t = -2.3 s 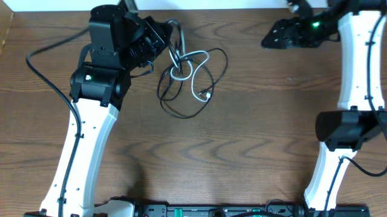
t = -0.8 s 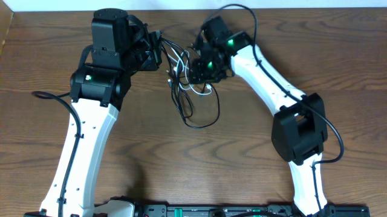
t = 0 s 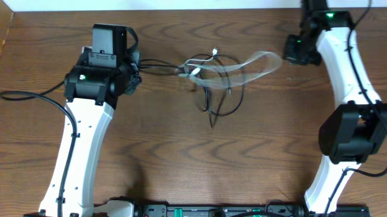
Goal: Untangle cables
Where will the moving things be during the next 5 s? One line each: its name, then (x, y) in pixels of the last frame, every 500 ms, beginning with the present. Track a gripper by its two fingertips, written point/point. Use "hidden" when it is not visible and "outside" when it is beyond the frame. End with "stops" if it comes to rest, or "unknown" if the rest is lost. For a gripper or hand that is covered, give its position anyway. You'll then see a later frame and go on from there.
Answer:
white cable: (230, 69) (160, 96) (172, 74) (205, 74) (205, 79) (201, 78) (194, 74) (216, 68) (209, 74) (192, 81) (196, 79)
black cable 1: (184, 75) (155, 96) (169, 78) (194, 72) (193, 73) (190, 74) (184, 74) (197, 66) (194, 72) (186, 84) (187, 82)
black cable 2: (218, 87) (180, 112) (180, 101) (189, 96) (187, 99) (184, 101) (182, 104) (199, 101) (197, 107) (190, 117) (192, 116)
robot's left gripper: (130, 65)/(130, 64) (125, 66)/(125, 65) (159, 37)/(160, 36) (187, 34)/(187, 34) (190, 33)/(190, 33) (193, 35)/(194, 34) (194, 35)/(195, 35) (194, 35)/(195, 35) (192, 34)/(192, 33) (191, 37)/(192, 37) (188, 34)/(189, 34)
robot's right gripper: (296, 61)/(296, 61) (325, 64)/(325, 64) (264, 58)/(273, 59) (231, 59)/(240, 56) (215, 56)/(223, 51) (198, 48)/(205, 42) (182, 43)/(188, 38) (227, 47)/(227, 47) (307, 62)/(307, 62) (282, 63)/(282, 63) (244, 71)/(253, 72)

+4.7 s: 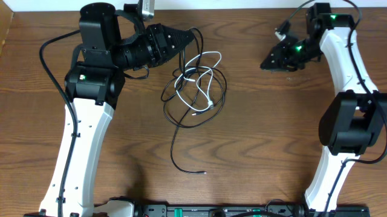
white cable: (197, 80) (195, 78) (191, 79) (190, 80) (188, 80) (188, 80) (185, 81) (196, 78) (218, 75) (256, 82) (255, 108)
black cable 1: (189, 83) (186, 81) (184, 82) (183, 82) (183, 83) (183, 83) (182, 83) (180, 86) (188, 93) (195, 97) (198, 99)
black cable 2: (193, 117) (190, 116) (190, 116) (189, 116) (189, 116) (189, 116) (189, 117) (191, 116) (197, 116) (210, 116) (215, 118)
robot's left gripper: (191, 37)/(192, 36) (185, 32)/(186, 32) (182, 31)/(184, 30) (182, 31)/(183, 30) (182, 31)/(183, 29) (182, 31)/(183, 29) (182, 31)/(183, 29) (168, 43)/(170, 41) (151, 69)/(157, 62) (155, 83)/(161, 78) (172, 76)/(178, 73)
robot's right gripper: (265, 66)/(269, 68) (230, 76)/(239, 76) (197, 86)/(209, 85) (184, 96)/(194, 96) (205, 84)/(216, 86) (196, 93)/(204, 93) (184, 98)/(184, 98) (213, 70)/(213, 70) (233, 50)/(233, 50) (263, 12)/(263, 12) outside

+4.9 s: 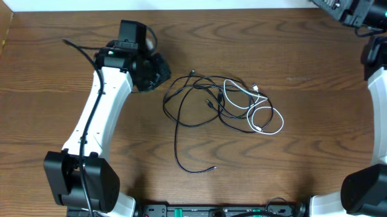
white cable: (255, 108) (255, 108) (255, 108) (255, 108) (254, 100) (254, 92) (260, 60) (302, 37) (309, 57) (286, 85) (307, 78)
black cable 1: (198, 99) (198, 99) (198, 99) (198, 99) (198, 99) (198, 99) (199, 98) (227, 93) (247, 92) (249, 95) (249, 95)
black cable 2: (215, 118) (215, 118) (215, 118) (215, 118) (215, 118) (215, 118) (217, 115) (241, 112) (258, 112) (260, 115) (260, 115)
robot's left gripper: (165, 78)/(170, 75) (186, 76)/(199, 74) (182, 76)/(200, 74) (182, 77)/(201, 74) (182, 77)/(201, 74) (182, 77)/(201, 74) (182, 77)/(201, 74) (182, 76)/(201, 74) (181, 76)/(200, 73) (182, 76)/(201, 74) (226, 93)/(243, 96)
robot's right gripper: outside (291, 14)/(291, 15) (281, 50)/(289, 55) (245, 84)/(259, 76) (230, 99)/(235, 93) (228, 83)/(228, 83) (256, 19)/(256, 19) outside (284, 26)/(284, 26) (264, 64)/(264, 64) (303, 54)/(303, 54)

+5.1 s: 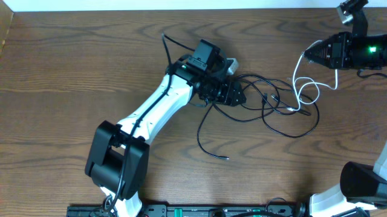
white cable: (312, 77) (312, 77) (313, 78) (314, 79) (314, 79) (314, 79) (314, 79) (314, 79) (314, 77) (305, 73) (299, 81)
black cable 1: (249, 95) (249, 95) (249, 95) (249, 95) (249, 95) (249, 95) (249, 95) (249, 95) (249, 95) (221, 89) (192, 85)
black cable 2: (260, 115) (260, 115) (260, 115) (260, 115) (260, 115) (260, 115) (260, 115) (260, 115) (260, 115) (235, 108) (210, 101)
robot's left gripper: (230, 98)/(246, 101) (246, 109)/(268, 106) (258, 108)/(274, 94) (268, 117)/(281, 105) (261, 118)/(279, 118) (265, 110)/(278, 123) (270, 108)/(280, 127) (276, 100)/(286, 119) (279, 108)/(280, 111) (235, 95)/(236, 95) (182, 87)/(183, 87)
robot's right gripper: (306, 54)/(306, 54) (307, 53)/(307, 53) (308, 54)/(308, 54) (308, 54)/(308, 54) (309, 54)/(309, 54) (309, 54)/(309, 54) (309, 55)/(309, 55) (309, 55)/(309, 55) (309, 55)/(309, 55) (309, 55)/(309, 55) (313, 46)/(313, 46)

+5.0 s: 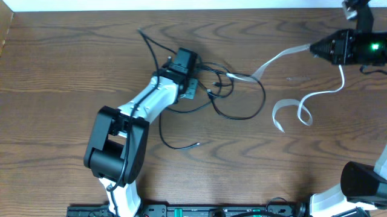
white cable: (299, 81) (348, 63) (374, 63) (380, 43) (380, 56) (380, 62) stops
black cable 1: (192, 85) (184, 80) (184, 80) (184, 80) (184, 80) (184, 80) (180, 78) (170, 69) (172, 66) stops
black cable 2: (210, 101) (201, 98) (201, 98) (201, 98) (201, 98) (201, 98) (198, 101) (187, 100) (193, 101) stops
robot's left gripper: (182, 87)/(183, 87) (177, 88)/(178, 88) (177, 88)/(178, 88) (177, 88)/(178, 88) (177, 88)/(178, 88) (177, 88)/(178, 88) (181, 64)/(182, 64) (151, 10)/(153, 11) (159, 1)/(160, 1) stops
robot's right gripper: (313, 46)/(313, 46) (380, 5)/(380, 5) outside outside outside outside (370, 17)/outside (290, 23)/(311, 26) (241, 42)/(261, 38) (210, 57)/(225, 46) (189, 57)/(206, 46)

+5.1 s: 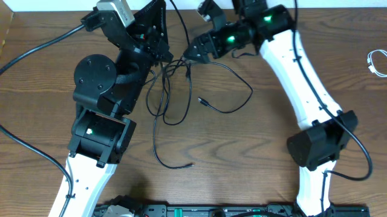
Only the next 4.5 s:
black cable 1: (171, 65) (173, 80) (171, 85) (172, 86) (174, 82) (183, 61) (177, 72) (166, 79) (154, 83) (145, 92)
black cable 2: (193, 102) (197, 112) (196, 116) (196, 116) (205, 110) (245, 64) (278, 54) (295, 57) (308, 60) (299, 63)
robot's left gripper: (161, 1)/(162, 1) outside outside outside (153, 2)/(154, 2) (149, 29)/(150, 29) (117, 60)/(118, 60) (97, 79)/(98, 79) (93, 82)/(94, 81) (92, 78)/(111, 69)
robot's right gripper: (185, 54)/(203, 45) (208, 50)/(228, 50) (200, 60)/(217, 52) (201, 81)/(211, 69) (207, 81)/(207, 81) (260, 27)/(260, 27) (328, 4)/(328, 4) (338, 3)/(338, 3) outside (372, 17)/(372, 17)

